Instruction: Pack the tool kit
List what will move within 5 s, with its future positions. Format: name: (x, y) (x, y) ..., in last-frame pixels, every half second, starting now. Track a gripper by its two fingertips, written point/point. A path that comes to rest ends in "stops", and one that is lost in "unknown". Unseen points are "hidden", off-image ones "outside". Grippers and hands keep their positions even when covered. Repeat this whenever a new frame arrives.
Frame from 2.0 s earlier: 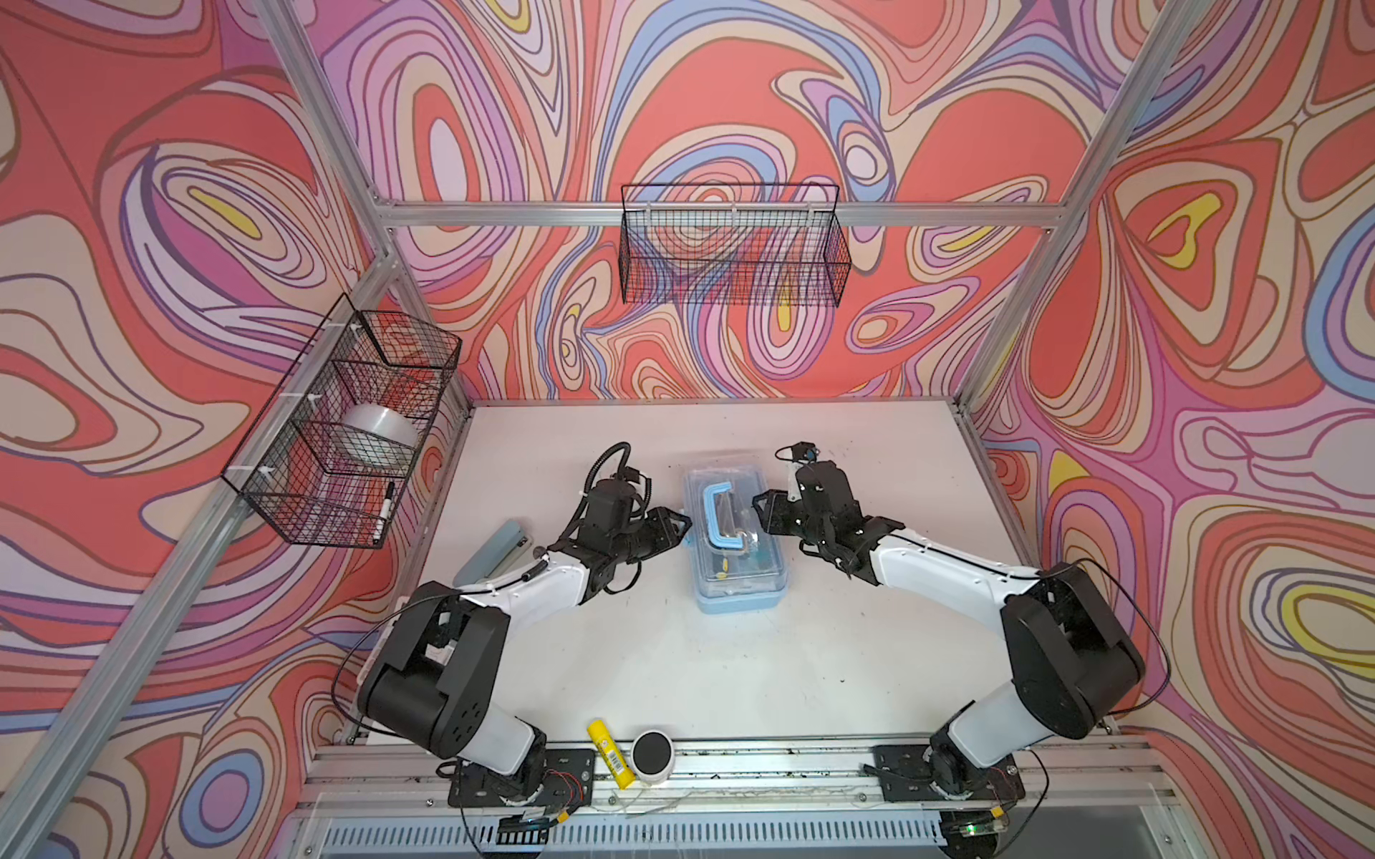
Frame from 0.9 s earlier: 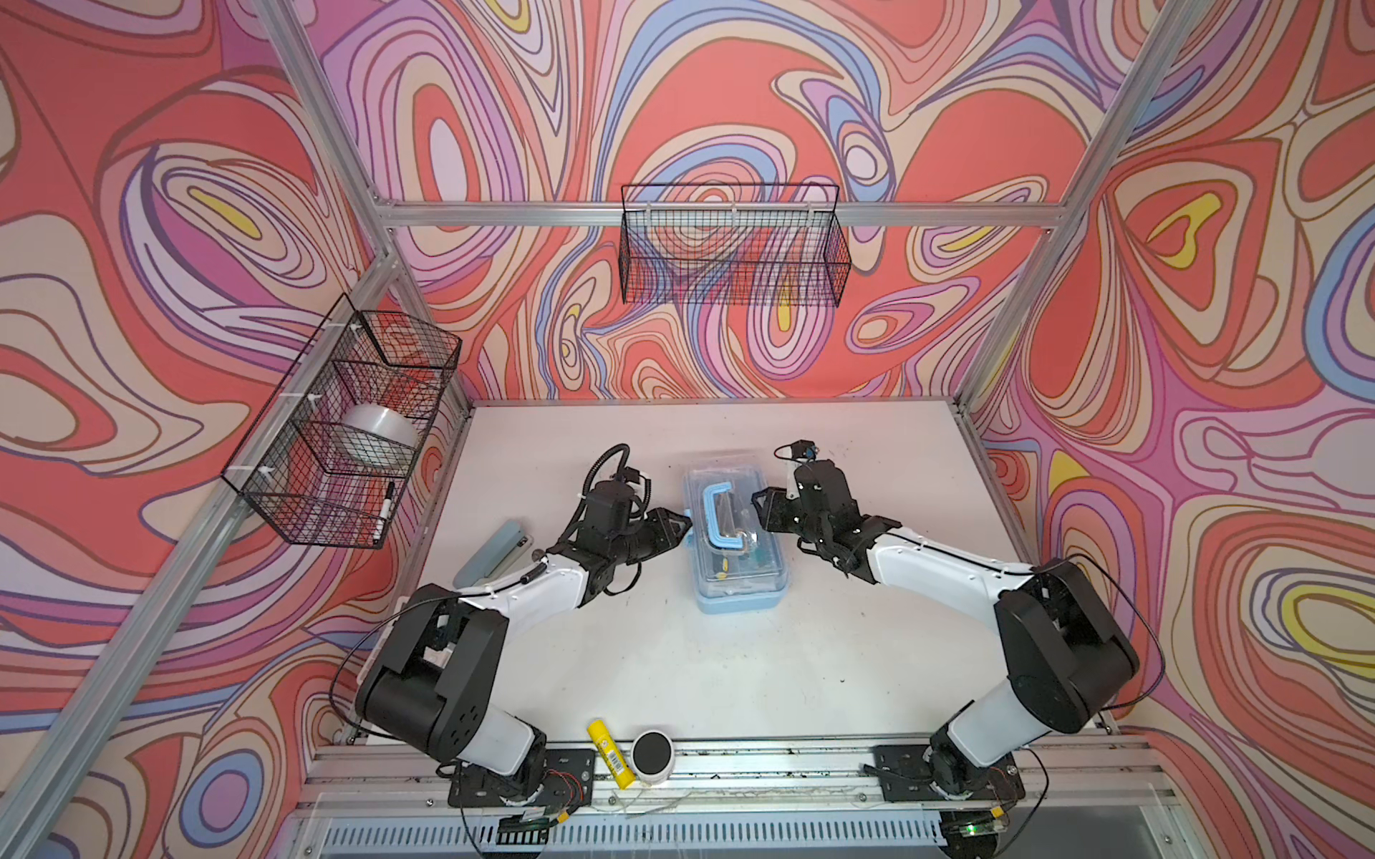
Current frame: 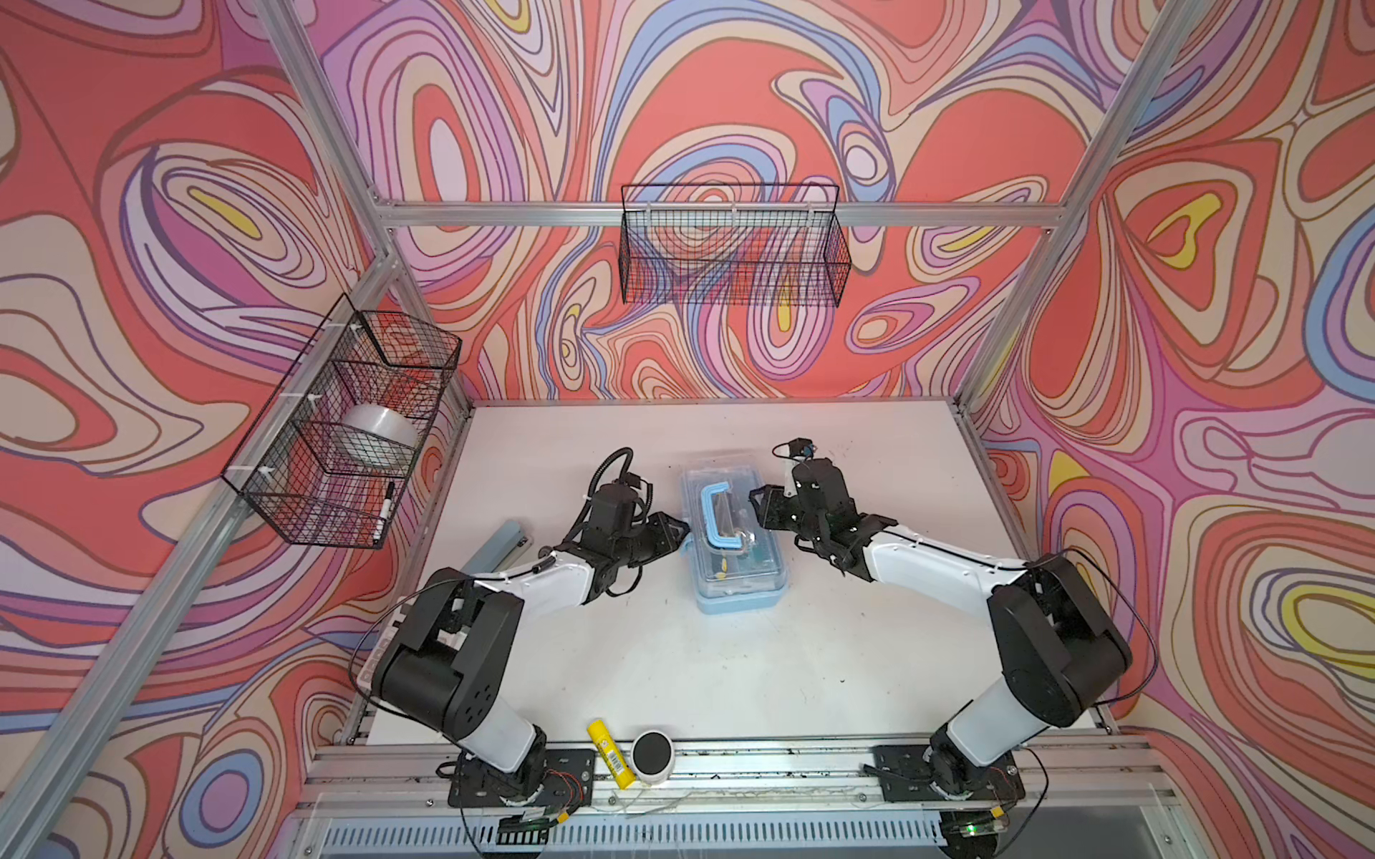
robot's left gripper: (681, 533)/(689, 529) (680, 534)/(690, 529) (680, 537)/(691, 531) (681, 539)/(691, 534) (688, 534)/(694, 529) (677, 537)/(687, 528) (604, 502)/(642, 483) (495, 536)/(550, 519) (506, 529)/(558, 519) stops
robot's right gripper: (750, 498)/(766, 499) (748, 498)/(766, 500) (749, 516)/(769, 518) (751, 519)/(768, 523) (754, 519)/(770, 525) (750, 522)/(771, 527) (807, 492)/(852, 502) (806, 496)/(855, 499) (846, 480)/(899, 485) (869, 517)/(920, 523) (878, 492)/(928, 500)

